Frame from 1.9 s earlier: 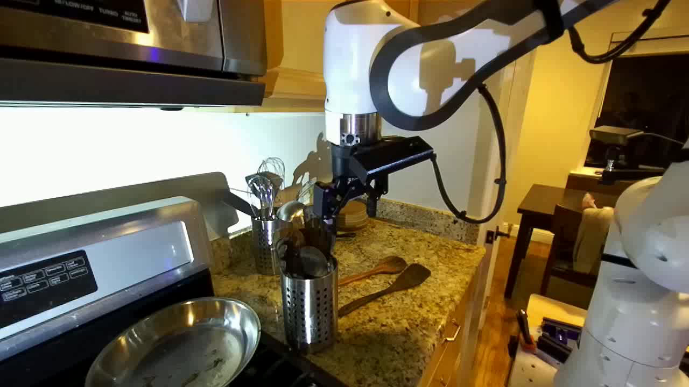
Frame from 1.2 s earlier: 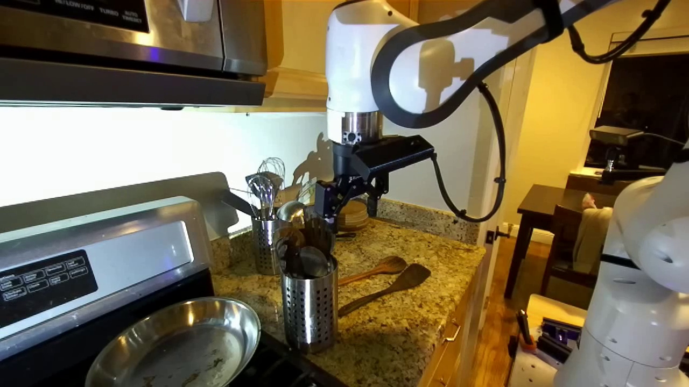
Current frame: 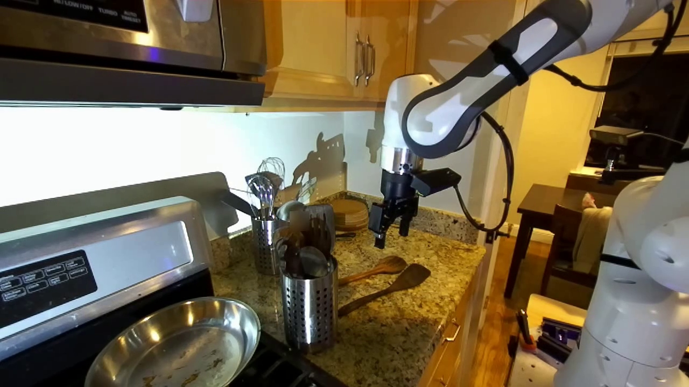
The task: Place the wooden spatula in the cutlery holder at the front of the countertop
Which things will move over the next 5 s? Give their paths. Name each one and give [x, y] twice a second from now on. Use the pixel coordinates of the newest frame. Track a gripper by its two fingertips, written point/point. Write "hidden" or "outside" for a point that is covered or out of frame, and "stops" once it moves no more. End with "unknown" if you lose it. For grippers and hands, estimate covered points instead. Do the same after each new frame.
gripper: [402, 234]/[381, 246] [402, 234]/[381, 245] [420, 234]/[401, 241] [426, 248]/[409, 252] [426, 249]/[409, 253] [436, 248]/[419, 250] [435, 255]/[418, 255] [435, 265]/[418, 264] [432, 270]/[415, 269] [424, 271]/[409, 268] [425, 275]/[411, 271]

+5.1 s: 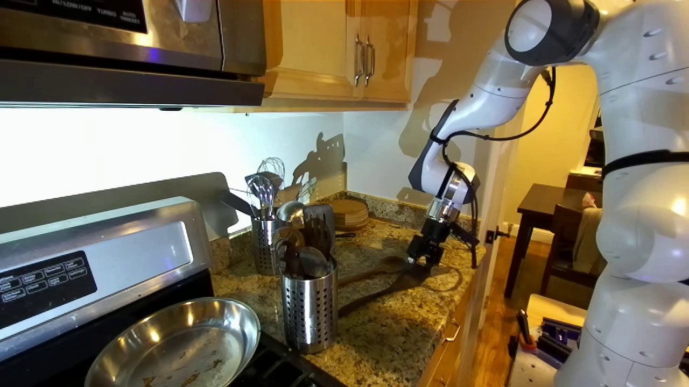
dark wooden spatula: [392, 287] [390, 287] [388, 287] [389, 283] [391, 274] [396, 260] [399, 239] [407, 231] [402, 250] [417, 268] [421, 271]
gripper: [425, 275]/[411, 271] [422, 275]/[414, 273] [419, 274]/[415, 273] [418, 268]/[416, 267] [423, 255]/[422, 254] [425, 242]/[424, 241] [425, 213]/[425, 212] [423, 200]/[422, 199] [415, 182]/[414, 182] [413, 184]/[412, 184] [427, 217]/[422, 219]

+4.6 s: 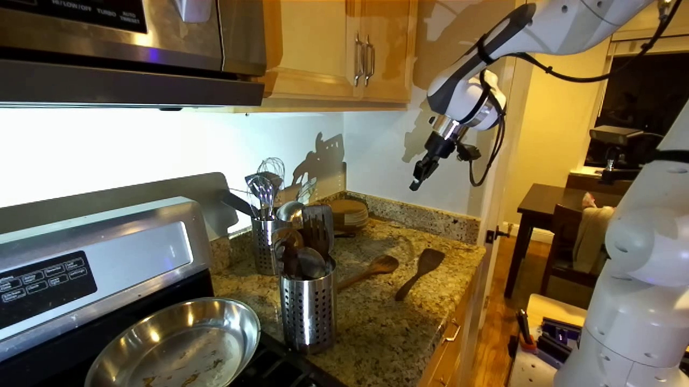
dark wooden spatula: [421, 271] [421, 271] [421, 272] [421, 272] [421, 272] [421, 273] [419, 276] [416, 282] [415, 285] stops
gripper: [415, 189]/[414, 190] [430, 222]/[424, 224] [443, 229]/[434, 235] [445, 236]/[437, 243] [442, 244]/[435, 252] [441, 253]/[434, 258] [430, 256]/[424, 259] [422, 262]/[416, 263] [414, 266]/[410, 267] [419, 263]/[414, 264] [421, 262]/[415, 263]

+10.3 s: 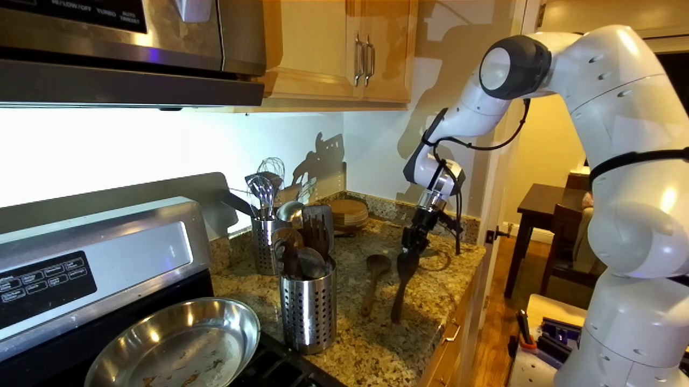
gripper: [410, 262]/[405, 259] [408, 258]/[406, 257] [407, 254]/[405, 253] [401, 230]/[399, 229] [401, 231]/[398, 230] [409, 248]/[402, 248] [409, 249]/[404, 251] [404, 252]/[401, 253] [401, 254]/[399, 255] [400, 254]/[399, 254] [408, 255]/[406, 254]

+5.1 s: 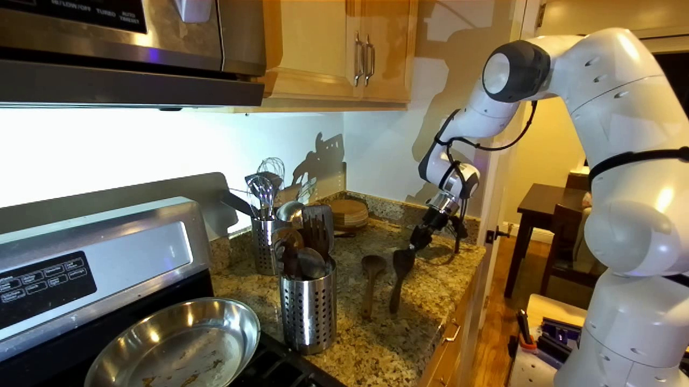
gripper: [411, 256]/[409, 255] [420, 260]/[418, 258] [431, 265]/[425, 261] [437, 256]/[427, 254] [428, 250]/[420, 248] [424, 258]/[417, 255] [421, 259]/[417, 256] [420, 261]/[418, 260] stops

